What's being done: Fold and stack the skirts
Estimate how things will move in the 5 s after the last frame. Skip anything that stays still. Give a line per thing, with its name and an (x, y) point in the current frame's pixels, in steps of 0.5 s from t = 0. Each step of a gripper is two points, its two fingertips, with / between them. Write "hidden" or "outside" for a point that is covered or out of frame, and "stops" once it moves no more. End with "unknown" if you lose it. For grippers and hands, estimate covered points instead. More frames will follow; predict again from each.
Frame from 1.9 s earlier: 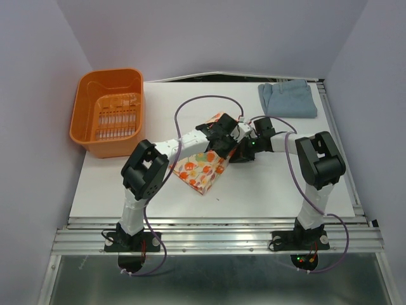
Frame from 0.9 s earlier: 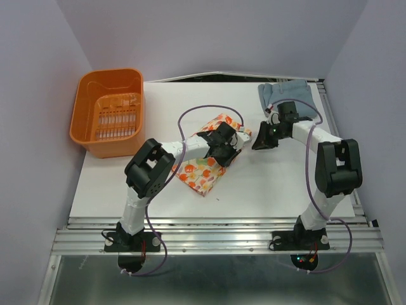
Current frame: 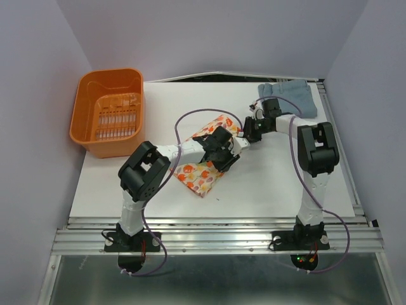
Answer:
orange floral skirt: (208, 156) (205, 163) (204, 165) (205, 161) (208, 154) (213, 152) (214, 161) (214, 166) (214, 166) (214, 164) (214, 162)
robot's left gripper: (225, 165)/(228, 171) (207, 145)/(212, 151) (185, 162)/(189, 165) (182, 160)/(185, 162) (206, 121)/(210, 124) (187, 116)/(194, 121) (177, 153)/(183, 156) (192, 143)/(196, 145) (194, 137)/(195, 138) (200, 156)/(200, 156) (195, 153)/(195, 153)
robot's right gripper: (239, 142)/(241, 143) (233, 166)/(236, 166) (229, 135)/(234, 133) (234, 150)/(237, 147) (232, 181)/(237, 179) (223, 148)/(228, 145) (229, 164)/(234, 161) (222, 178)/(227, 176) (228, 159)/(233, 159) (233, 168)/(235, 168) (232, 163)/(235, 163)

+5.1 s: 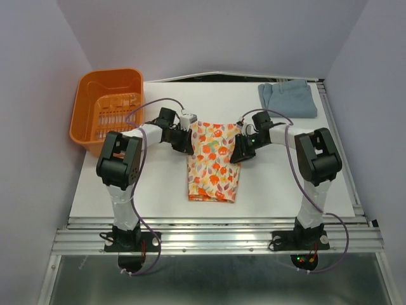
robot's left gripper: (193, 152)/(193, 152) (187, 145)/(194, 166) (196, 184)/(190, 203) (209, 180)/(205, 196) (204, 191)/(204, 193) (204, 187)/(204, 187) (205, 202)/(205, 202) (208, 191)/(208, 191) (209, 174)/(209, 174) (205, 168)/(205, 168) (205, 170)/(205, 170)
robot's right gripper: (232, 162)/(235, 162) (227, 149)/(232, 149) (215, 170)/(219, 168) (217, 175)/(221, 174) (216, 177)/(220, 176) (218, 178)/(223, 177) (216, 146)/(222, 143) (211, 152)/(215, 149) (209, 159)/(212, 157) (210, 166)/(212, 164) (214, 161)/(218, 158)

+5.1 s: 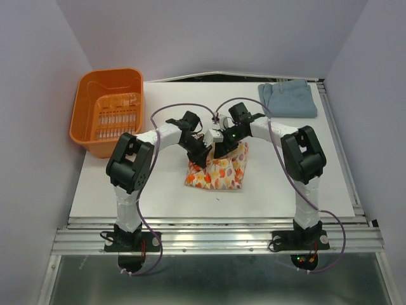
orange floral skirt: (218, 164) (214, 169) (213, 170) (211, 172) (211, 169) (210, 167) stops
robot's left gripper: (205, 168)/(205, 168) (202, 177)/(202, 177) (202, 179)/(202, 179) (204, 172)/(204, 172) (205, 155)/(205, 155) (203, 153)/(203, 153) (201, 147)/(202, 149) (199, 138)/(204, 144) (189, 128)/(195, 134) (196, 150)/(200, 152) (192, 150)/(196, 151)
robot's right gripper: (214, 157)/(220, 154) (218, 144)/(224, 142) (214, 134)/(219, 133) (211, 149)/(212, 149) (211, 151)/(212, 151) (210, 151)/(212, 151) (210, 152)/(211, 152) (209, 148)/(213, 148) (218, 125)/(224, 125) (218, 135)/(223, 135) (219, 165)/(224, 164)

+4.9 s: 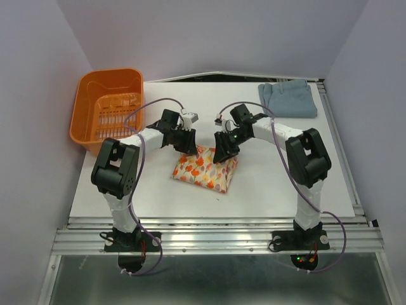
orange floral skirt: (206, 168) (213, 159) (215, 158) (215, 157) (216, 156) (217, 151) (217, 145) (217, 137) (240, 112) (268, 93) (275, 91)
robot's left gripper: (193, 151)/(197, 152) (192, 143)/(197, 145) (207, 145)/(214, 161) (215, 169)/(216, 185) (218, 174)/(218, 174) (219, 170)/(219, 170) (221, 160)/(221, 160) (218, 155)/(223, 169) (193, 132)/(206, 148) (187, 139)/(200, 154) (187, 139)/(200, 154)
robot's right gripper: (214, 162)/(219, 162) (226, 155)/(233, 154) (229, 140)/(243, 140) (238, 160)/(252, 164) (236, 163)/(250, 167) (232, 162)/(243, 168) (229, 156)/(238, 164) (237, 144)/(237, 144) (258, 114)/(258, 114) (283, 93)/(283, 93) (288, 89)/(288, 89)

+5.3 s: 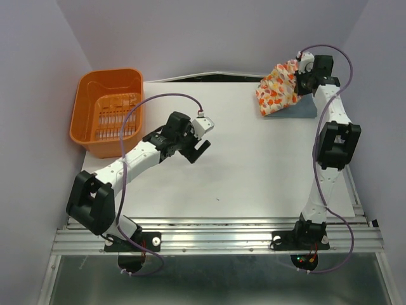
orange floral skirt: (279, 90) (282, 94) (284, 97) (285, 97) (285, 97) (285, 97) (285, 97) (285, 97) (286, 96) (287, 95) (289, 93)
robot's right gripper: (296, 90)/(296, 90) (299, 99)/(299, 99) (296, 104)/(311, 103) (301, 87)/(318, 88) (298, 81)/(310, 81) (296, 85)/(302, 85) (295, 84)/(304, 85) (293, 86)/(302, 86) (297, 88)/(297, 88) (308, 85)/(308, 85) (305, 87)/(315, 92)

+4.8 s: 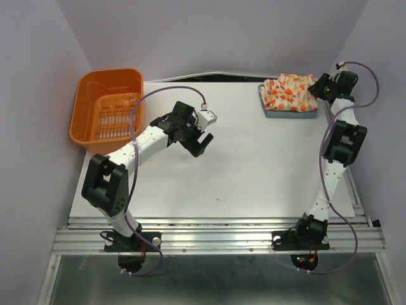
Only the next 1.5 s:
robot's left gripper: (191, 139)/(203, 152) (191, 139)/(203, 153) (182, 126)/(196, 136) (182, 114)/(198, 123)
robot's right gripper: (309, 88)/(314, 90) (304, 85)/(317, 91) (295, 73)/(308, 78) (260, 129)/(275, 126)

